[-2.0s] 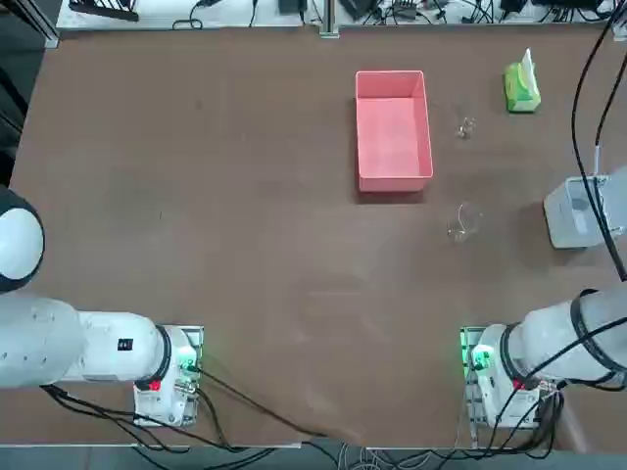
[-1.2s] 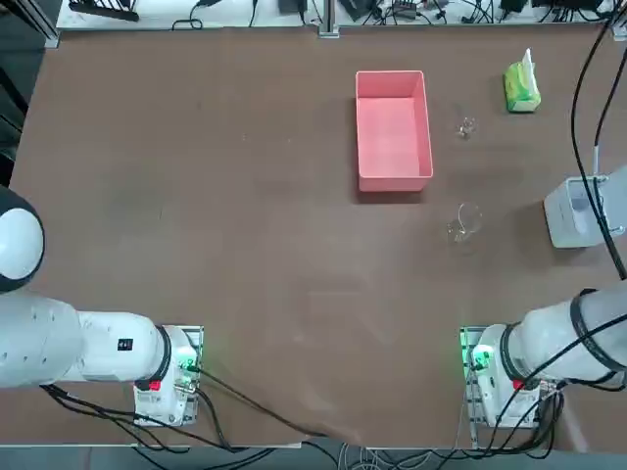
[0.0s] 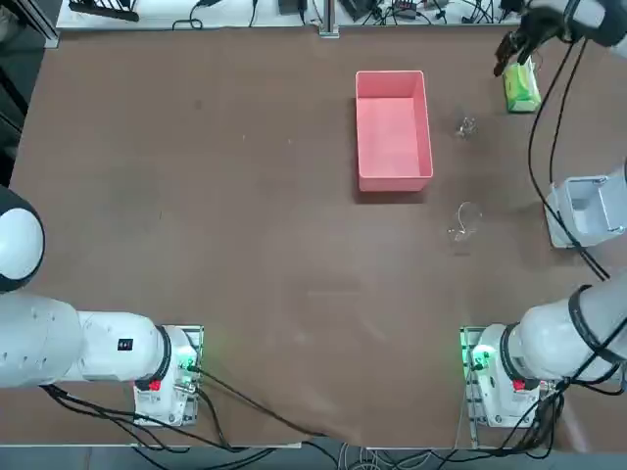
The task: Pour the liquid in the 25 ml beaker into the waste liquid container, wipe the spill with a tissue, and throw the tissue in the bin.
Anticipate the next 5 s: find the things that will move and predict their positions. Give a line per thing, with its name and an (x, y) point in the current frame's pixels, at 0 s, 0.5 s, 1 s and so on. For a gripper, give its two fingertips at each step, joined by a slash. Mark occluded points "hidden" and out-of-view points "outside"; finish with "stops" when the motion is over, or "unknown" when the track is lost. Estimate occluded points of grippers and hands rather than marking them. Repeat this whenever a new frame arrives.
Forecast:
right gripper: (498, 56)/(496, 74) (498, 80)/(493, 95) (503, 80)/(493, 101) (502, 82)/(496, 107) (498, 89)/(497, 114) (495, 95)/(497, 121) (491, 98)/(495, 125) (484, 104)/(488, 130) (480, 107)/(484, 134) (474, 108)/(479, 135) (469, 109)/(473, 135)

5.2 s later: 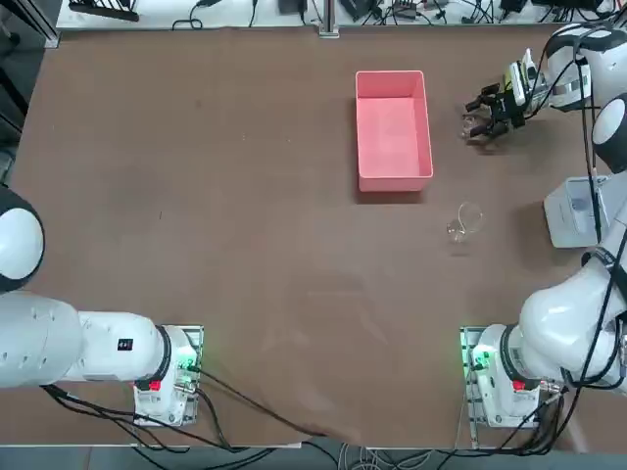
right gripper: (466, 109)/(470, 134) (465, 109)/(469, 135) (463, 111)/(467, 137) (461, 112)/(465, 137) (460, 111)/(464, 135) (460, 111)/(464, 135) (458, 111)/(462, 135) (456, 112)/(460, 135) (456, 115)/(459, 134) (456, 114)/(458, 131) (458, 107)/(460, 123)

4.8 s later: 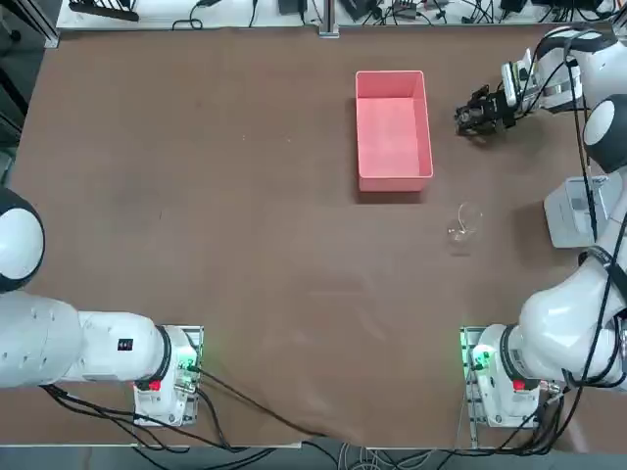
small glass beaker: (463, 123) (465, 109) (467, 90) (464, 70) (454, 62) (440, 65) (426, 68) (430, 69) (434, 70) (438, 70) (444, 70)
right gripper: (456, 113)/(458, 129) (459, 98)/(461, 115) (461, 78)/(463, 96) (457, 58)/(460, 77) (447, 52)/(450, 71) (435, 56)/(437, 75) (422, 60)/(424, 78) (428, 60)/(429, 80) (433, 61)/(433, 82) (438, 62)/(438, 83) (445, 61)/(446, 82)

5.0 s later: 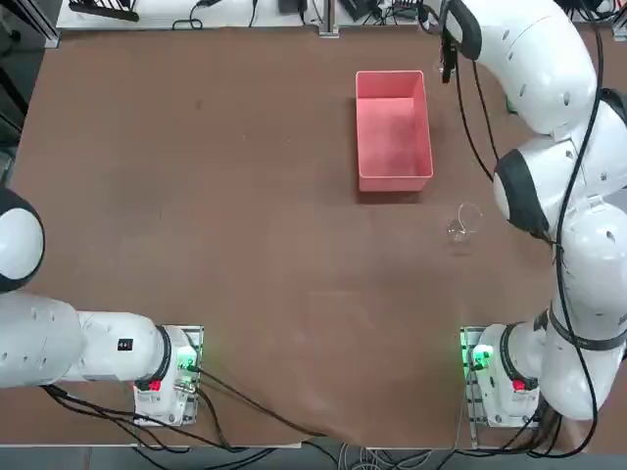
right gripper: (445, 61)/(446, 82) (456, 62)/(458, 83) (453, 60)/(455, 80) (443, 58)/(444, 79) (436, 58)/(438, 78) (431, 60)/(432, 80) (425, 64)/(427, 82) (421, 68)/(425, 85) (417, 71)/(422, 88) stops

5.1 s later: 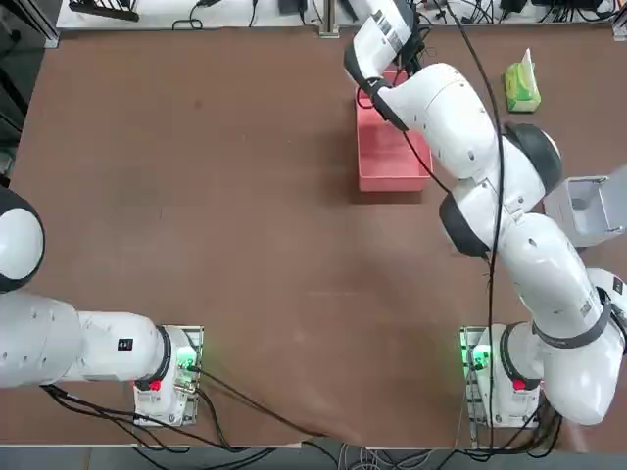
small glass beaker: hidden hidden hidden hidden (490, 50) (495, 55) (487, 66) (480, 77) (471, 93) (466, 108) (465, 117)
right gripper: (415, 75)/(420, 92) (431, 65)/(436, 83) (447, 55)/(451, 74) (466, 47)/(469, 66) (488, 42)/(490, 61) (491, 46)/(496, 63) (483, 56)/(488, 74) (474, 67)/(480, 85) (466, 83)/(471, 100) (461, 97)/(466, 114) (460, 105)/(464, 122)

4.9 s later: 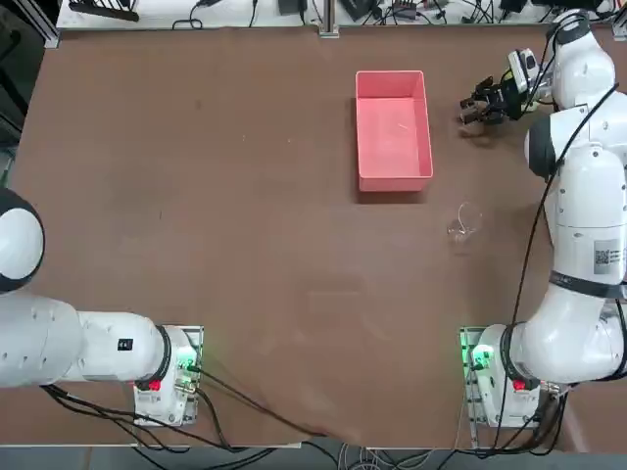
right gripper: (460, 104)/(464, 121) (460, 107)/(464, 124) (462, 107)/(466, 127) (468, 106)/(473, 129) (477, 108)/(483, 132) (486, 109)/(492, 134) (503, 100)/(509, 125) (527, 81)/(535, 106) (529, 77)/(537, 101) (526, 72)/(535, 94) (524, 68)/(533, 89)

